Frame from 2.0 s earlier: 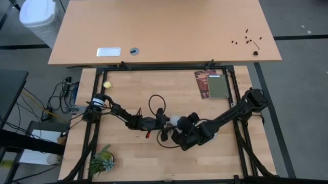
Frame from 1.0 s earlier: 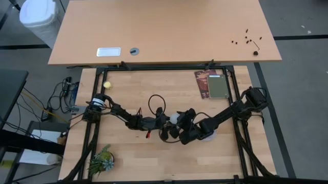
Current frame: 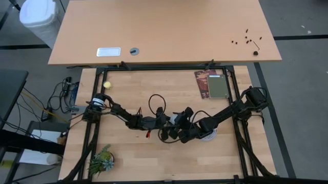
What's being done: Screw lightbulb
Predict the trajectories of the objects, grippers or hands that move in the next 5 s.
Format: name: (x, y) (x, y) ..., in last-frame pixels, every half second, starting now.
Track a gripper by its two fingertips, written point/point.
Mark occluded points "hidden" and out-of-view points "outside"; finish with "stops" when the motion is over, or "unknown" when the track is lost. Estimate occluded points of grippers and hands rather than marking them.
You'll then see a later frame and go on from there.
white light bulb: (174, 120) (175, 123) (175, 125) stops
robot's left gripper: (175, 120)/(176, 125) (175, 123)/(176, 129) (176, 128)/(175, 134) stops
robot's right gripper: (168, 120)/(173, 113) (168, 126)/(172, 118) (174, 133)/(173, 123) (179, 130)/(179, 117) (179, 136)/(181, 123) (180, 128)/(182, 116) (179, 136)/(180, 124) (184, 120)/(185, 109) (177, 132)/(178, 120) (183, 124)/(184, 112) (178, 133)/(178, 121)

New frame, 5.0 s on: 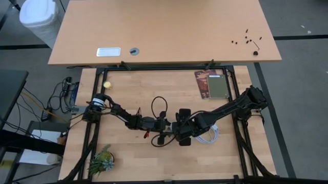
white light bulb: (175, 127) (175, 126) (175, 126) (175, 127) (175, 126) (183, 106) (191, 101) (198, 101) (199, 105) (199, 108) (198, 104)
round metal lamp socket: (173, 132) (173, 132) (173, 131) (173, 132) (173, 132) (173, 131) (176, 128) (178, 125) hidden hidden hidden
robot's left gripper: (176, 127)/(176, 133) (176, 127)/(176, 133) (176, 126)/(176, 132) (176, 127)/(175, 133) (176, 126)/(176, 132) (176, 126)/(176, 132) (175, 119)/(177, 126) (184, 114)/(186, 125) (190, 108)/(190, 118) (190, 108)/(189, 118) (180, 124)/(178, 133)
robot's right gripper: (178, 133)/(178, 121) (183, 125)/(182, 113) (178, 128)/(178, 116) (186, 118)/(187, 107) (176, 130)/(178, 118) (185, 122)/(187, 111) (192, 123)/(198, 113) (199, 118)/(208, 111) (200, 118)/(208, 111) (200, 119)/(206, 109) (199, 126)/(203, 115)

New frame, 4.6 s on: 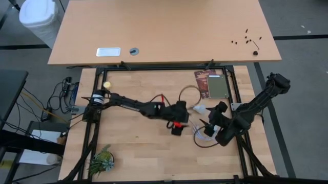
white light bulb: (199, 109) (198, 103) (196, 97) (194, 95) (194, 95) (197, 99) (198, 104) (199, 106) (198, 101) (196, 97) (195, 96)
robot's left gripper: (191, 113)/(189, 123) (174, 124)/(173, 132) (155, 126)/(155, 131) (142, 130)/(142, 130) (134, 133)/(134, 133) (132, 132)/(132, 132) (134, 132)/(134, 132) (134, 131)/(134, 131) (131, 128)/(131, 128) (128, 126)/(128, 126) (125, 125)/(125, 125)
robot's right gripper: (200, 119)/(206, 109) (199, 127)/(202, 116) (199, 125)/(202, 115) (201, 121)/(201, 119) (201, 126)/(202, 124) (200, 133)/(200, 131) (200, 133)/(200, 131) (200, 132)/(200, 131) (203, 129)/(203, 128) (205, 127)/(204, 126) (208, 123)/(208, 122)

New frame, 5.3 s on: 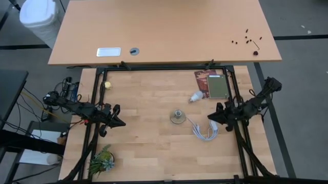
white light bulb: (196, 97) (198, 102) (199, 106) (199, 105) (198, 100) (196, 97) (196, 97) (197, 99) (199, 103) (199, 104) (198, 101)
robot's left gripper: (125, 125)/(125, 125) (126, 122)/(126, 122) (128, 116)/(128, 116) stops
robot's right gripper: (208, 118)/(207, 116) (207, 104)/(206, 103) (210, 86)/(210, 85) stops

